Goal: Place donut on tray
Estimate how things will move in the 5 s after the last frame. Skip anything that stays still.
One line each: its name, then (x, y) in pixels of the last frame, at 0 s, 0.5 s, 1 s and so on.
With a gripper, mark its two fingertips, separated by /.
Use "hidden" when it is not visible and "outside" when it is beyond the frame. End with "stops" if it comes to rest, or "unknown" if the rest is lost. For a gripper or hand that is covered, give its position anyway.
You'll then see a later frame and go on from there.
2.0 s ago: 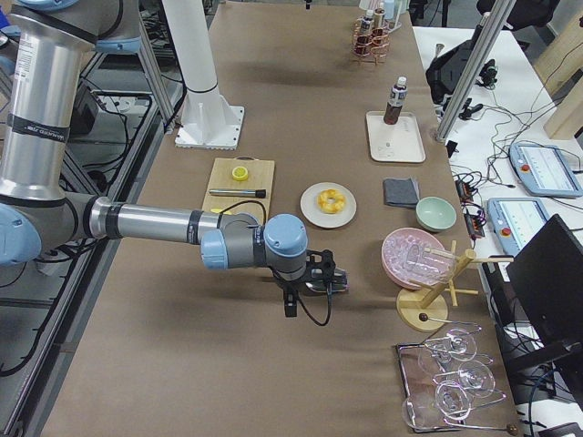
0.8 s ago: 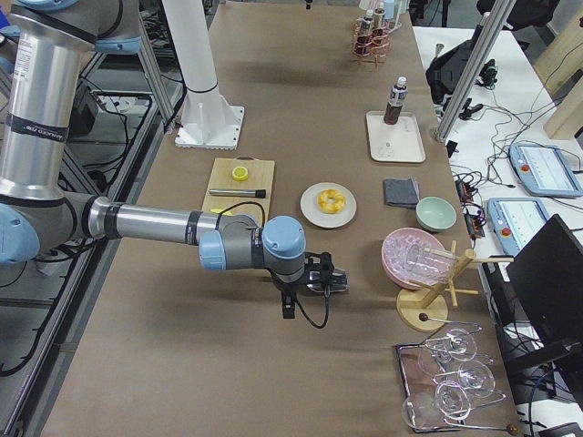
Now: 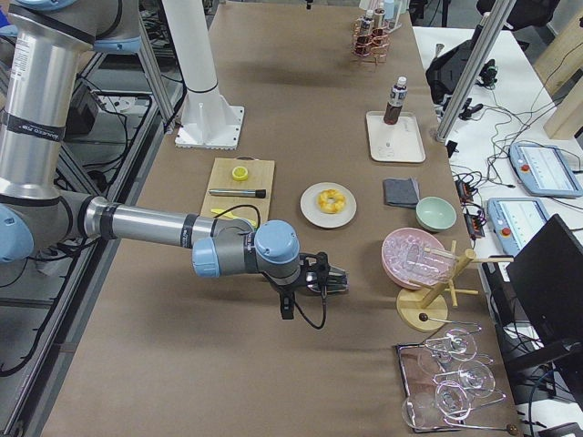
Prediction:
white round plate: (328, 205) (328, 205) (328, 205) (328, 205) (328, 205) (328, 205) (328, 205) (336, 193) (347, 176) (359, 159) (378, 144)
yellow glazed donut: (332, 201) (332, 201) (332, 201) (332, 201) (332, 201) (332, 201) (332, 201) (339, 190) (350, 174) (362, 158) (382, 143)
robot's right gripper: (290, 280)/(290, 312) (311, 267)/(310, 298) (328, 231)/(323, 257) (331, 212)/(326, 233) (332, 216)/(327, 233) (328, 218)/(324, 230) (325, 221)/(321, 231) (323, 222)/(323, 222) (330, 206)/(329, 206) (350, 176)/(349, 177) (373, 154)/(373, 154)

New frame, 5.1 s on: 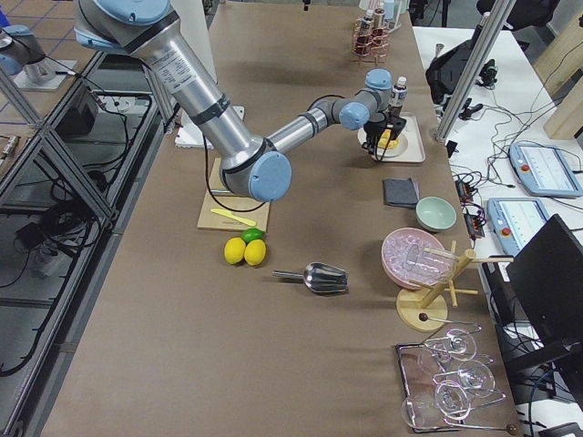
white round plate: (383, 140) (391, 139) (397, 138) stops
yellow glazed donut: (386, 139) (394, 138) (401, 137) stops
robot's right gripper: (378, 151)/(377, 152) (388, 148)/(388, 149) (387, 148)/(385, 150) (385, 146)/(376, 159) (369, 156)/(360, 172) (345, 191)/(339, 212) (321, 243)/(319, 270) (285, 286)/(285, 318) (272, 292)/(271, 325) (268, 284)/(265, 318) (270, 288)/(269, 322)

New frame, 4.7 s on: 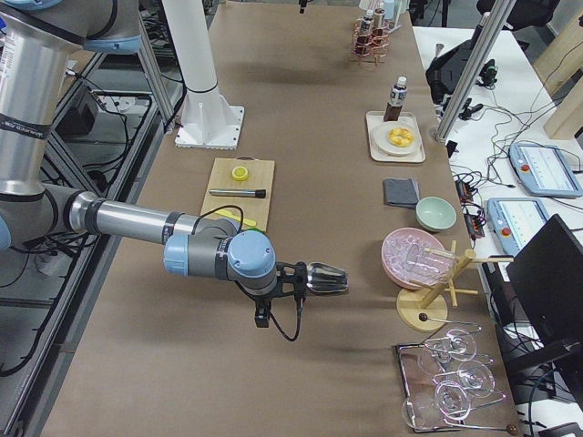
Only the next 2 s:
robot's right gripper: (269, 284)/(267, 318) (270, 292)/(269, 326) (269, 297)/(267, 331) stops

